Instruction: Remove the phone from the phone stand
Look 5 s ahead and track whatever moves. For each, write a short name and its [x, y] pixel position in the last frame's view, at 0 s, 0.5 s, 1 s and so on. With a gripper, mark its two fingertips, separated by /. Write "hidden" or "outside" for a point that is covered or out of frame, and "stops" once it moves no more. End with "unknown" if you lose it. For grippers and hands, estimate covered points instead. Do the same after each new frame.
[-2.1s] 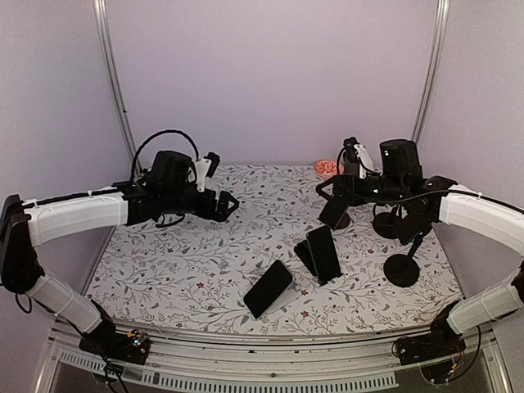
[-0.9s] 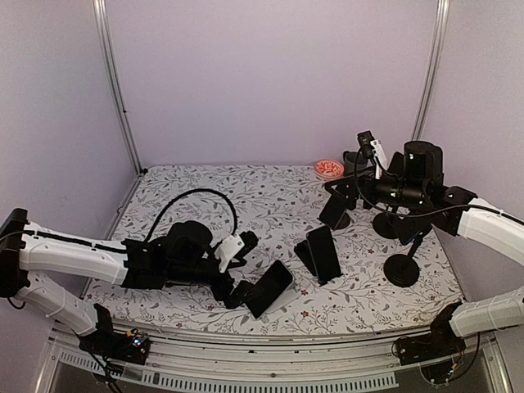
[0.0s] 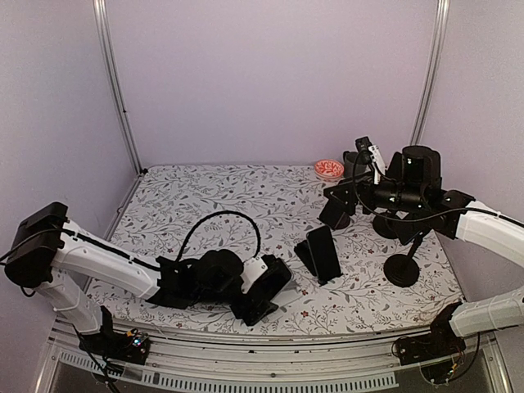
black phone with silver edge: [268, 287] [270, 289] [270, 289] [270, 289] [270, 289] [270, 289] [268, 283] [263, 269] [219, 219] [168, 206] [142, 213]
robot's left gripper: [257, 280]/[277, 309] [255, 271]/[274, 300] [261, 279]/[278, 307] [260, 272]/[277, 301] [261, 275]/[275, 304] [263, 279]/[276, 306] [265, 277]/[276, 299] [260, 264]/[272, 285] [212, 214]/[230, 221] [158, 208]/[176, 207] [134, 215]/[153, 214]
robot's right gripper: [325, 192]/[344, 182] [324, 191]/[342, 182] [322, 193]/[340, 184] [322, 195]/[340, 185] [320, 196]/[338, 187] [320, 197]/[337, 187] [320, 197]/[337, 188] [320, 199]/[336, 189] [319, 201]/[334, 191] stops

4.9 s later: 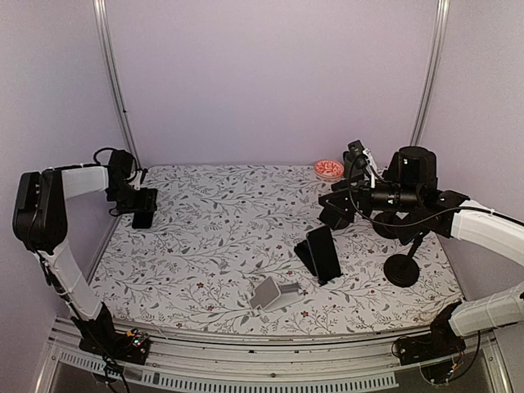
black phone with silver edge: [145, 208] [135, 226] [137, 240] stops
white phone stand: [273, 296] [273, 296] [273, 296] [273, 296] [273, 296] [273, 296] [273, 296] [273, 296] [267, 274] [219, 230] [165, 199]
robot's left gripper: [138, 210]/[156, 209] [127, 227]/[146, 227] [128, 241]/[147, 241] [129, 237]/[154, 238] [171, 200]/[197, 210] [238, 239]/[257, 266] [262, 276]/[277, 305] [268, 284]/[281, 307] [264, 278]/[276, 296] [206, 212]/[223, 220] [149, 190]/[166, 190]

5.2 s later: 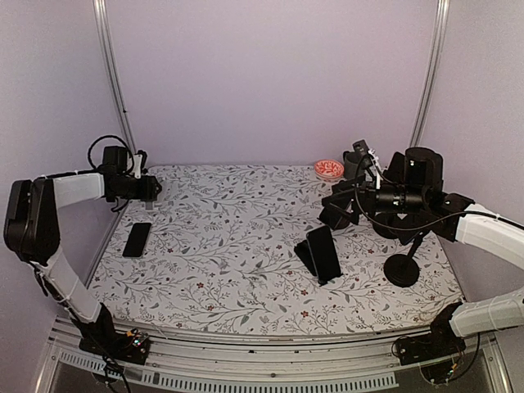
black phone: [324, 254] [324, 254] [324, 254] [324, 254] [324, 254] [324, 254] [324, 254] [324, 253] [321, 249] [288, 251] [281, 250]
black folding phone stand: [315, 260] [315, 260] [315, 260] [315, 260] [315, 260] [315, 260] [315, 260] [315, 260] [314, 257] [283, 257] [276, 256]
robot's left gripper: [144, 190]/[160, 189] [141, 196]/[156, 196] [141, 197]/[155, 197] [137, 199]/[159, 198] [155, 160]/[177, 163] [245, 218]/[262, 230] [286, 244]/[296, 254] [296, 245]/[303, 253] [300, 243]/[302, 246] [269, 240]/[270, 243] [259, 232]/[261, 242]
robot's right gripper: [323, 202]/[333, 189] [320, 205]/[330, 193] [318, 207]/[329, 195] [318, 207]/[328, 196] [320, 210]/[330, 198] [322, 212]/[332, 200] [322, 209]/[332, 197] [322, 211]/[332, 199] [322, 213]/[332, 201] [321, 215]/[330, 202] [318, 219]/[326, 207]

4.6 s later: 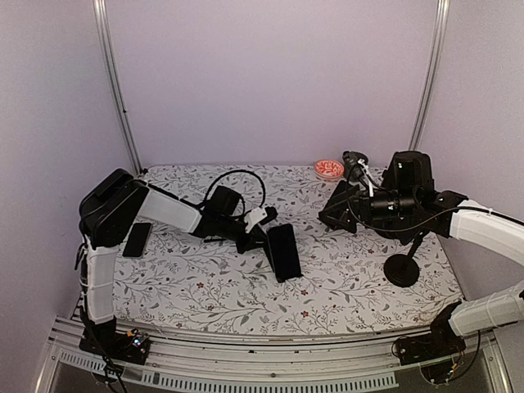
black phone: [284, 252] [280, 250] [276, 248] [276, 248] [276, 248] [272, 249] [266, 249] [262, 250] stops
black folding phone stand: [279, 257] [276, 256] [273, 255] [273, 255] [273, 255] [271, 255] [266, 255] stops
robot's left gripper: [267, 241]/[268, 243] [258, 231]/[261, 242] [232, 196]/[246, 218] [187, 172]/[216, 181] [181, 182]/[209, 186] [181, 190]/[208, 194] [184, 203]/[210, 205] [211, 229]/[240, 233] [241, 241]/[273, 247] [245, 248]/[277, 255] [247, 248]/[273, 254]
robot's right gripper: [320, 215]/[329, 203] [317, 219]/[326, 208] [308, 236]/[320, 225] [300, 265]/[308, 258] [300, 280]/[302, 278] [291, 278]/[292, 278] [274, 282]/[275, 282] [277, 268]/[281, 261] [296, 241]/[312, 225] [304, 243]/[323, 228] [305, 243]/[323, 228]

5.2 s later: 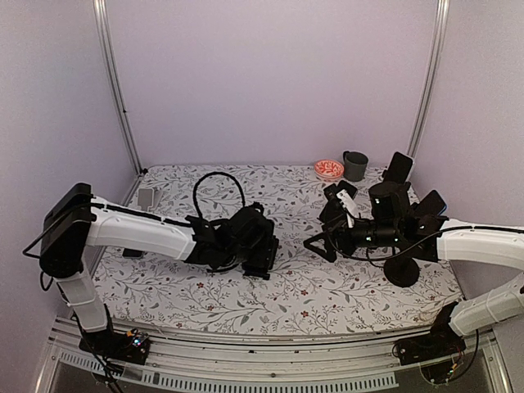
black phone: [259, 245] [238, 211] [187, 214] [174, 235] [172, 238] [171, 241] stops
robot's left gripper: [246, 244]/[272, 250] [224, 211]/[250, 214] [175, 216]/[198, 217] [163, 236]/[184, 237] [162, 240]/[182, 241] [160, 242]/[183, 244] [160, 233]/[188, 237] [204, 207]/[235, 213] [236, 245]/[268, 253] [246, 254]/[278, 261] [254, 253]/[279, 257]
robot's right gripper: [305, 243]/[323, 228] [305, 244]/[323, 229] [303, 248]/[320, 233] [300, 249]/[317, 234] [299, 249]/[316, 235] [298, 249]/[315, 235] [298, 248]/[315, 234] [302, 235]/[320, 220] [308, 227]/[327, 211] stops

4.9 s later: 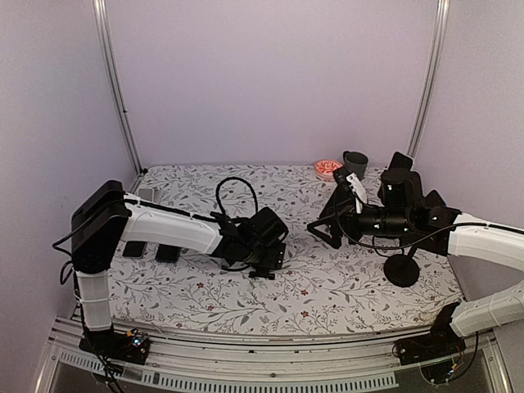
black folding phone stand: [267, 257] [256, 248] [229, 215] [198, 189] [189, 188] [184, 196] [182, 201] [182, 201] [182, 201] [182, 201] hidden
robot's left gripper: [254, 252]/[280, 257] [246, 244]/[269, 248] [215, 209]/[238, 211] [188, 187]/[208, 188] [179, 184]/[197, 185] [173, 194]/[191, 195] [173, 198]/[190, 199] [172, 199]/[193, 201] [170, 186]/[194, 186] [187, 164]/[212, 167] [259, 193]/[282, 204]
robot's right gripper: [309, 227]/[328, 212] [308, 228]/[328, 213] [308, 228]/[327, 213] [307, 230]/[326, 215] [305, 231]/[325, 217] [304, 232]/[323, 218] [304, 230]/[323, 216] [303, 225]/[323, 212] [304, 211]/[324, 199] [312, 204]/[332, 193] [326, 191]/[346, 181]

